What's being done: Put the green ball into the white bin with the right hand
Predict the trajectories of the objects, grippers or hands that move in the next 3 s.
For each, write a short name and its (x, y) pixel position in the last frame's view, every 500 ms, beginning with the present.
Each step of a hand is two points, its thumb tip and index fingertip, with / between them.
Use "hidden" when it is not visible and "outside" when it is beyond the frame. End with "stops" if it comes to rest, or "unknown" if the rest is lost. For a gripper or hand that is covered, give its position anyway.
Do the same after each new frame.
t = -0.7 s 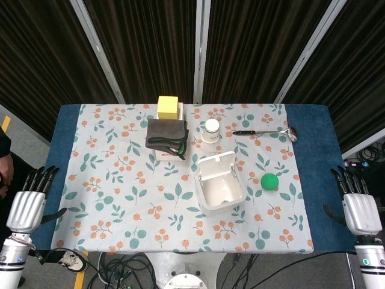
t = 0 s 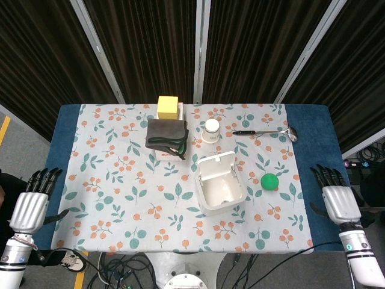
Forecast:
green ball: (269, 182) (269, 182) (269, 183) (274, 180) (265, 180) (236, 187) (221, 190)
right robot hand: (311, 204)/(310, 168) (280, 194)/(272, 163) (272, 195)/(264, 170) (274, 191)/(268, 169) (265, 190)/(258, 168) (244, 198)/(231, 172) (240, 200)/(225, 169)

